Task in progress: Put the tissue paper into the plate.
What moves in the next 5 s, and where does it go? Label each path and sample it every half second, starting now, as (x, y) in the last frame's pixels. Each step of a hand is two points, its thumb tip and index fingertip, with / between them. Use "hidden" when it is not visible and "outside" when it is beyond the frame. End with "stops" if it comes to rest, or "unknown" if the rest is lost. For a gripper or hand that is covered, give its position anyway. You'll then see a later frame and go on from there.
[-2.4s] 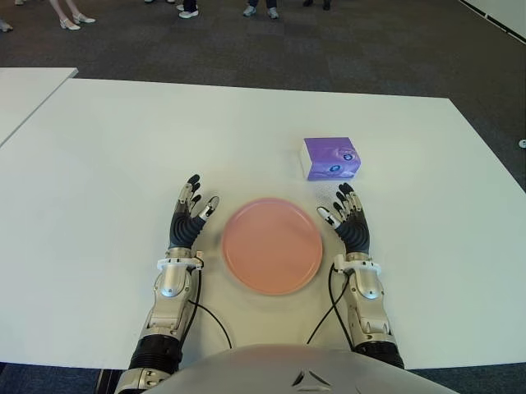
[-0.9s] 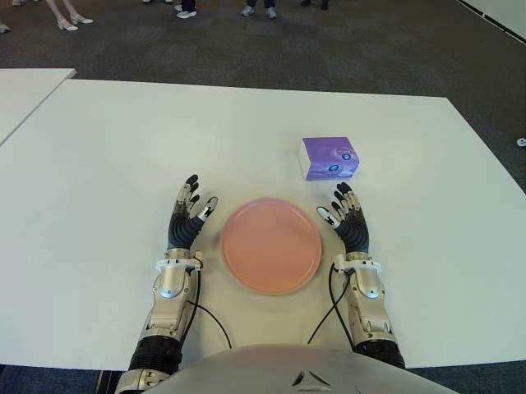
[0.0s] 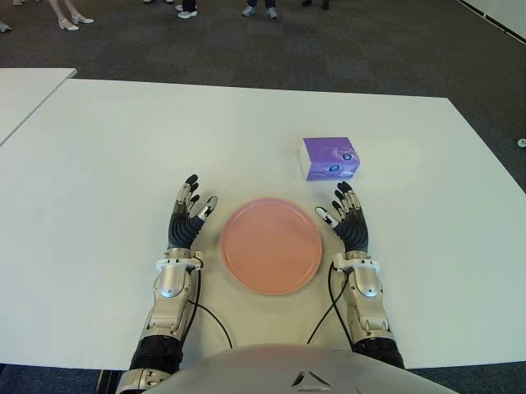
right robot hand: (316, 208)/(343, 182) (317, 207)/(344, 182) (317, 206)/(345, 182) (317, 206)/(345, 182) (317, 207)/(345, 183) (323, 205)/(354, 181) (356, 176)/(398, 146) (387, 100)/(450, 41) (359, 82)/(401, 17) (334, 73)/(354, 14) (321, 81)/(335, 39)

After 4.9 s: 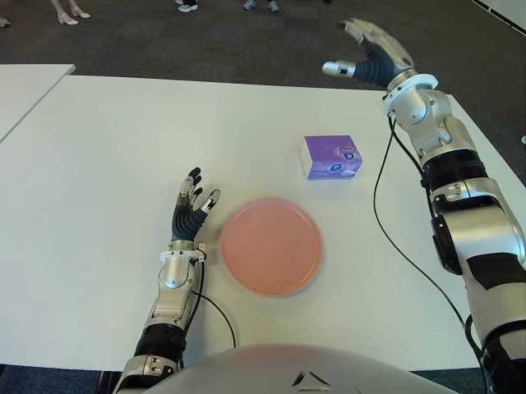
right robot hand: (323, 68)/(339, 24) (312, 133)/(319, 102) (314, 135)/(321, 104) (315, 140)/(321, 112) (316, 140)/(322, 116) (315, 150)/(319, 125) (312, 164)/(314, 137) (309, 173)/(309, 145) (308, 174)/(307, 145) (311, 176)/(310, 146) (318, 181)/(316, 149)

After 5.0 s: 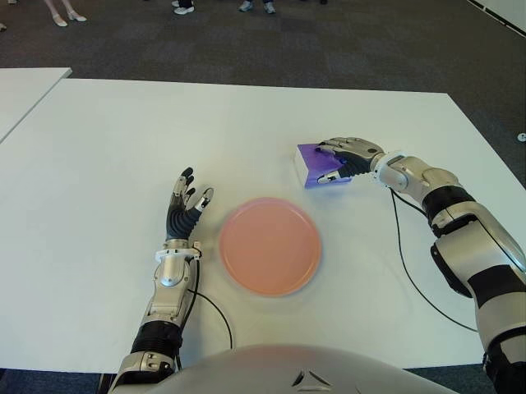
right robot hand: (318, 181)/(316, 149) (319, 185)/(312, 152) (321, 193)/(311, 158) (323, 185)/(314, 147) (325, 166)/(318, 125) (321, 161)/(316, 121) (316, 160)/(311, 121) (318, 170)/(311, 132) (322, 179)/(312, 142) (324, 185)/(312, 150) (325, 187)/(312, 153)

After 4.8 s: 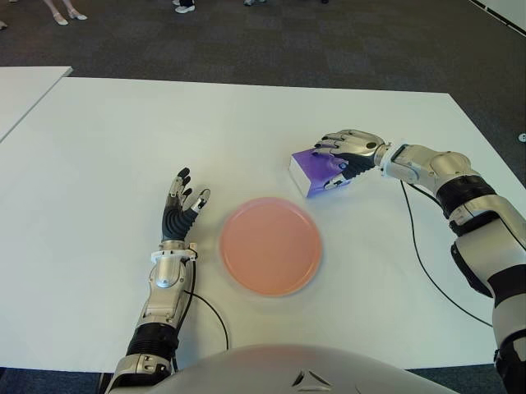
left robot hand: (208, 190)/(187, 168) (208, 190)/(187, 169) (208, 191)/(187, 169) (208, 192)/(187, 170) (208, 192)/(187, 171) (207, 194)/(186, 172) (206, 195)/(185, 173) (205, 196)/(183, 174) (205, 197)/(182, 176) (203, 198)/(182, 176) (201, 200)/(178, 179)
right robot hand: (325, 187)/(311, 153) (325, 188)/(314, 153) (320, 184)/(312, 150) (318, 180)/(313, 147) (317, 176)/(312, 144) (316, 176)/(312, 144) (313, 182)/(308, 148) (310, 188)/(305, 153) (308, 191)/(302, 154) stops

